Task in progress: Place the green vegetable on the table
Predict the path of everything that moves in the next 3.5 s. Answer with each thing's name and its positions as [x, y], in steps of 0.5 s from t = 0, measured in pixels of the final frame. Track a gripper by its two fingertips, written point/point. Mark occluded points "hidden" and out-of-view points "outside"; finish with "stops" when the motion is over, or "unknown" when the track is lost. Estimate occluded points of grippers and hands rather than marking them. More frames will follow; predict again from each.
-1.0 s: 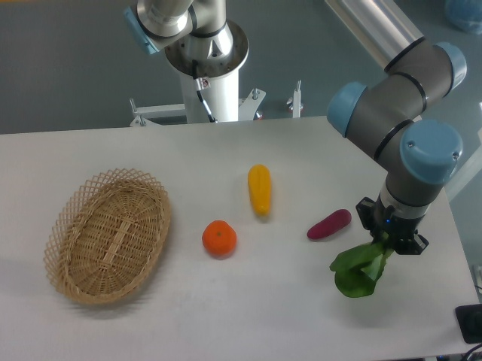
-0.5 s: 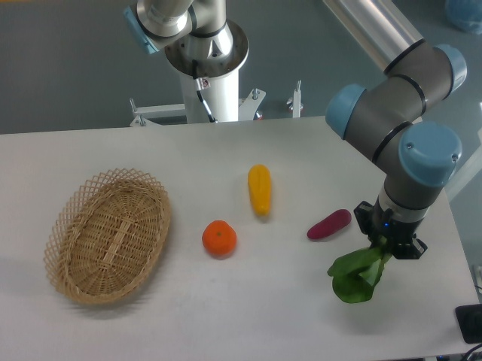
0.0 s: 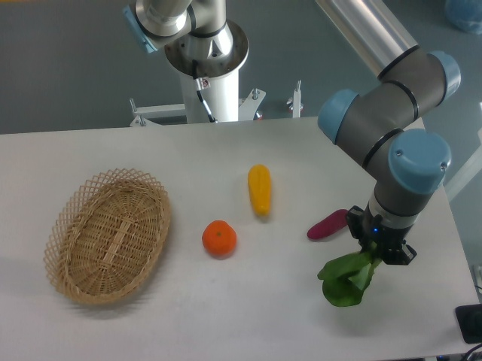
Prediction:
green bok choy: [350, 275] [335, 244] [319, 217] [307, 212] stops
gripper: [371, 255]/[367, 252] [354, 229]/[351, 226] [329, 195]/[326, 191] [330, 202]/[309, 170] [361, 211]/[336, 179] [417, 243]/[383, 212] [436, 256]/[400, 224] [449, 265]/[409, 235]

